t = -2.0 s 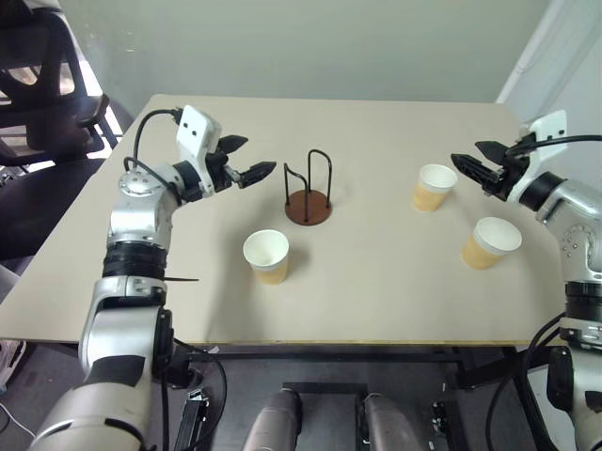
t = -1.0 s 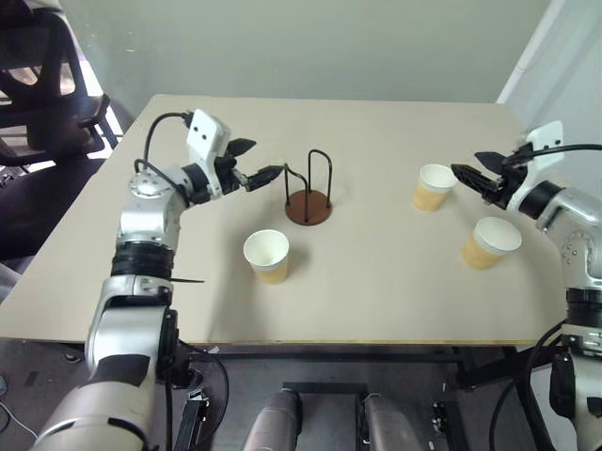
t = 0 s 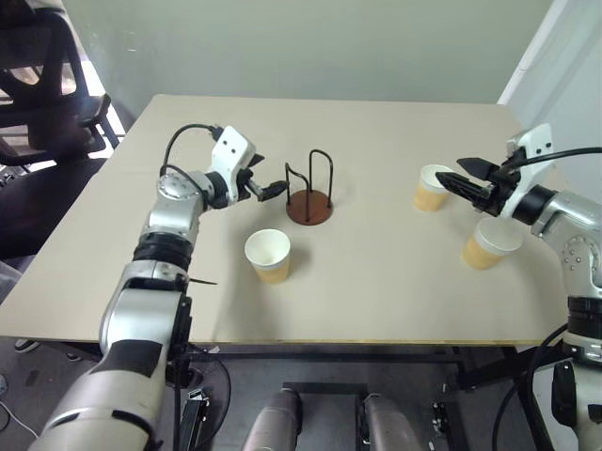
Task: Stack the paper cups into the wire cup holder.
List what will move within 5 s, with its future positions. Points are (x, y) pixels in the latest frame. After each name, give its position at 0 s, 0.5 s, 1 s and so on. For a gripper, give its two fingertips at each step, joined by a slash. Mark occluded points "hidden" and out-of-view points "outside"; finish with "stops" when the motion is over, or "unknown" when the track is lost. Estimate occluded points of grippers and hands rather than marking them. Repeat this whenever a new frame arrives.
wire cup holder with wooden base: (309, 193) (311, 193) (313, 193) (326, 203) (368, 243) (376, 256) (385, 262) (389, 268) (390, 268) (389, 270) (387, 272)
yellow and white paper cup: (434, 188) (434, 188) (434, 188) (434, 188) (437, 188) (440, 189) (440, 189) (440, 189) (440, 189) (438, 193) (433, 201)
yellow and white paper cup: (267, 256) (268, 256) (269, 256) (270, 256) (272, 256) (274, 256) (276, 256) (276, 256) (276, 256) (277, 259) (280, 263)
left gripper: (265, 157)/(289, 183) (277, 158)/(295, 176) (289, 166)/(297, 175) (307, 178)/(311, 182) (353, 206)/(357, 212) (363, 216)/(367, 223) (372, 221)/(375, 228) (378, 227)/(380, 233) (379, 225)/(382, 243) (373, 222)/(376, 259) (357, 217)/(355, 254)
right gripper: (456, 161)/(435, 174) (457, 161)/(436, 174) (458, 162)/(437, 175) (460, 164)/(439, 177) (467, 169)/(446, 184) (474, 195)/(458, 215) (476, 207)/(464, 231) stops

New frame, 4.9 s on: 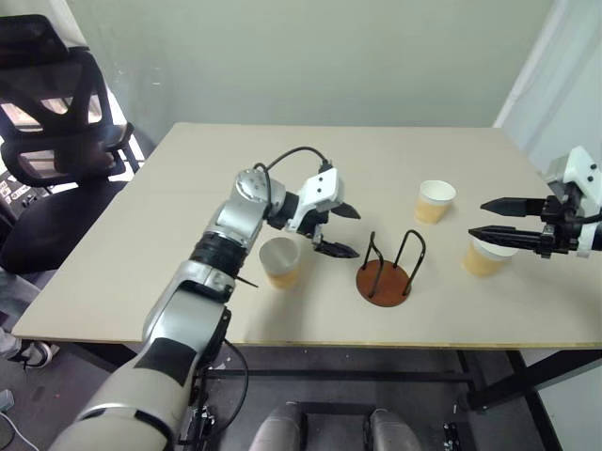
wire cup holder with wooden base: (388, 272) (386, 272) (385, 272) (380, 272) (376, 272) (376, 268) (377, 273) stops
yellow and white paper cup: (434, 201) (430, 203) (430, 203) (424, 202) (420, 201) (420, 195) (424, 194) (426, 193) (409, 190) (392, 187) (388, 211)
yellow and white paper cup: (280, 263) (278, 264) (277, 264) (273, 266) (269, 266) (266, 261) stops
yellow and white paper cup: (490, 251) (486, 252) (484, 251) (480, 249) (475, 248) (477, 242) (482, 246) (485, 248) (488, 248) stops
left gripper: (361, 218)/(359, 256) (339, 212)/(338, 249) (324, 165)/(334, 202) (310, 159)/(323, 191) (298, 163)/(311, 193) (297, 158)/(311, 191) (293, 162)/(308, 193) (295, 163)/(309, 194) (305, 171)/(315, 204) (315, 179)/(322, 213) (319, 182)/(319, 219)
right gripper: (480, 207)/(468, 231) (480, 205)/(468, 228) (480, 186)/(466, 210) (466, 165)/(450, 188) (442, 175)/(432, 198) (431, 187)/(424, 202) (429, 194)/(426, 208) (429, 197)/(425, 204) (417, 192)/(407, 205) (406, 186)/(390, 207) (400, 203)/(392, 228)

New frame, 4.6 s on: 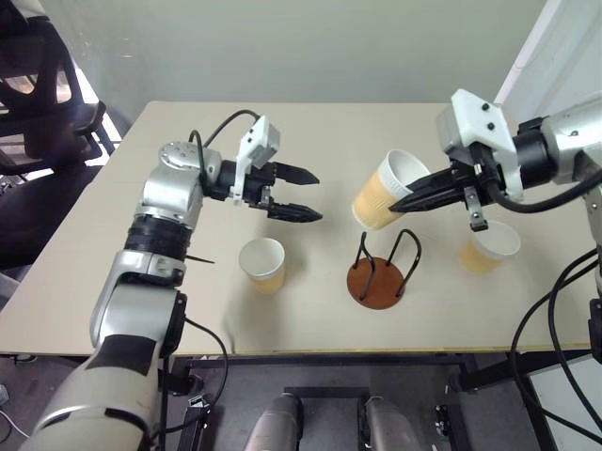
yellow and white paper cup: (389, 189) (388, 217) (386, 245) (385, 262) (385, 262) (385, 262) (385, 262) (385, 262) (387, 261) (390, 263) (394, 262)
yellow and white paper cup: (263, 265) (263, 265) (263, 265) (263, 265) (263, 265) (263, 265) (263, 265) (264, 262) (292, 217) (351, 175) (391, 193)
left gripper: (320, 181)/(323, 216) (318, 182)/(318, 220) (317, 183)/(313, 223) (304, 193)/(297, 234) (271, 216)/(256, 260) (266, 227)/(246, 271) (263, 242)/(244, 284) (272, 264)/(265, 280) (291, 221)/(293, 229) (347, 178)/(350, 190) (387, 194)/(388, 207)
right gripper: (405, 188)/(388, 209) (399, 206)/(392, 233) (393, 225)/(396, 257) (384, 221)/(388, 255) (395, 182)/(394, 217) (413, 183)/(412, 217) (426, 189)/(425, 223) (436, 210)/(435, 241) (446, 223)/(447, 255) (448, 230)/(451, 263) (449, 235)/(451, 267)

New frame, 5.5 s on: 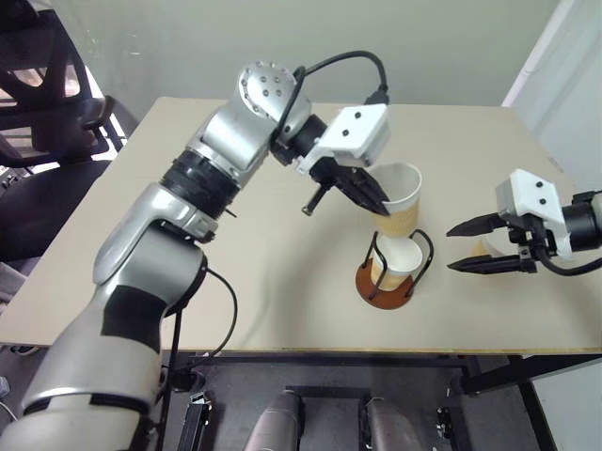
wire cup holder with wooden base: (390, 274) (390, 274) (387, 272) (383, 272) (378, 272) (378, 273) stops
yellow and white paper cup: (395, 262) (395, 262) (391, 262) (387, 262) (385, 263) (384, 264) (383, 264) stops
yellow and white paper cup: (394, 200) (398, 213) (393, 221) (388, 233) (388, 238) (386, 257) (385, 257) stops
yellow and white paper cup: (500, 249) (500, 249) (500, 249) (500, 249) (500, 249) (500, 249) (500, 249) (499, 250) (487, 253) (468, 181) (422, 198)
left gripper: (389, 202)/(390, 215) (393, 215)/(393, 228) (388, 224)/(387, 236) (383, 235)/(381, 247) (386, 237)/(383, 250) (401, 208)/(380, 245) (364, 176)/(348, 221) (340, 168)/(330, 213) (313, 171)/(308, 212) (307, 180)/(301, 220) (313, 194)/(306, 232)
right gripper: (446, 234)/(447, 266) (444, 234)/(444, 265) (445, 233)/(444, 264) (445, 232)/(445, 263) (446, 230)/(446, 262) (460, 231)/(459, 261) (488, 236)/(486, 263) (494, 244)/(494, 266) (493, 256)/(486, 269) (481, 189)/(465, 206) (444, 203)/(426, 225)

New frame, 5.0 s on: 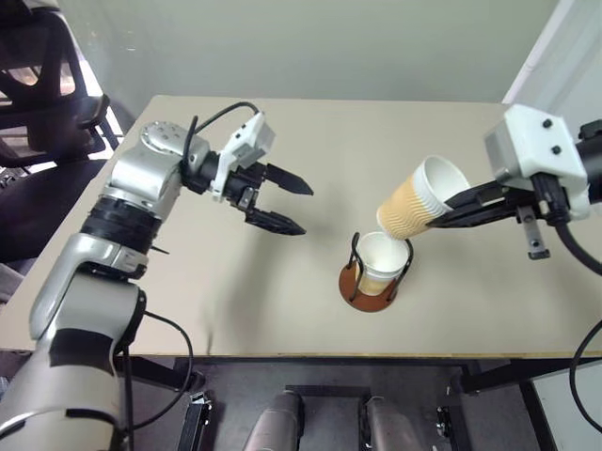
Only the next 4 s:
yellow and white paper cup: (422, 198) (393, 206) (393, 227) (390, 240) (380, 255) (379, 252) stops
left gripper: (313, 194)/(306, 232) (301, 183)/(293, 224) (298, 178)/(291, 219) (298, 176)/(291, 217) (300, 177)/(293, 218) (316, 164)/(314, 203) (319, 150)/(329, 182) (299, 150)/(319, 175) (274, 141)/(305, 156)
right gripper: (444, 203)/(426, 225) (413, 209)/(397, 229) (410, 229)/(398, 249) (398, 231)/(392, 254) (371, 216)/(376, 254) (427, 152)/(408, 167) (467, 148)/(442, 153) (476, 158)/(451, 160) (485, 166)/(458, 165)

